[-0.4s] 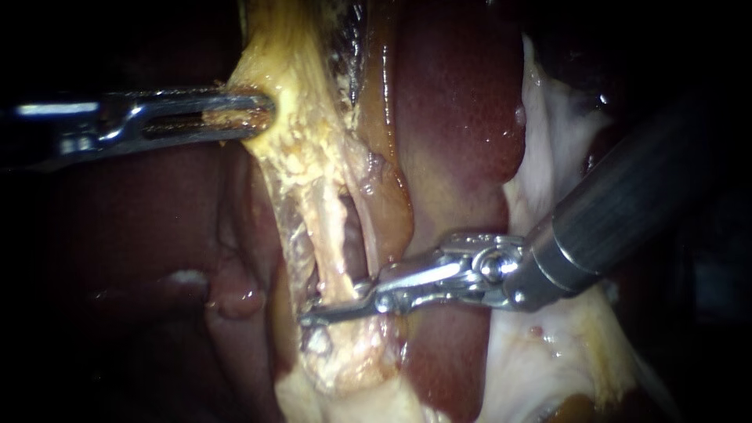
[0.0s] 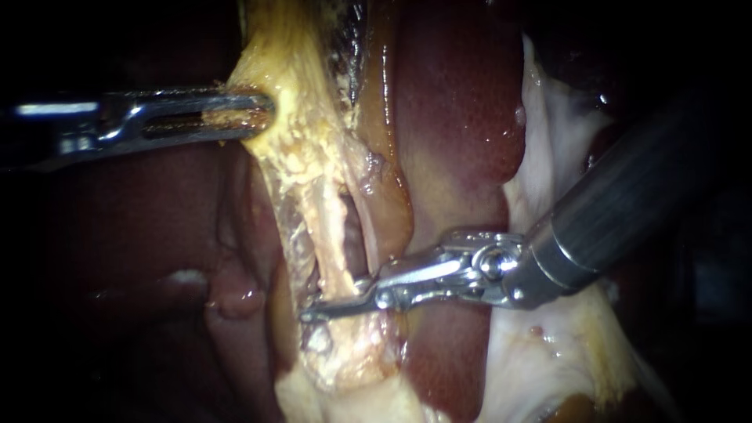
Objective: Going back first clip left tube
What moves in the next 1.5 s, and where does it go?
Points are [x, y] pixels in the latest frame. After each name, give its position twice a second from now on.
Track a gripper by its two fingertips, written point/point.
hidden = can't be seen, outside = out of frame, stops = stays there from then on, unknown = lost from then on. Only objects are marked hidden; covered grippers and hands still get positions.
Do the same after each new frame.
right gripper: [302, 316]/[307, 307] [304, 333]/[315, 289] [369, 333]/[365, 276] [435, 288]/[430, 217]

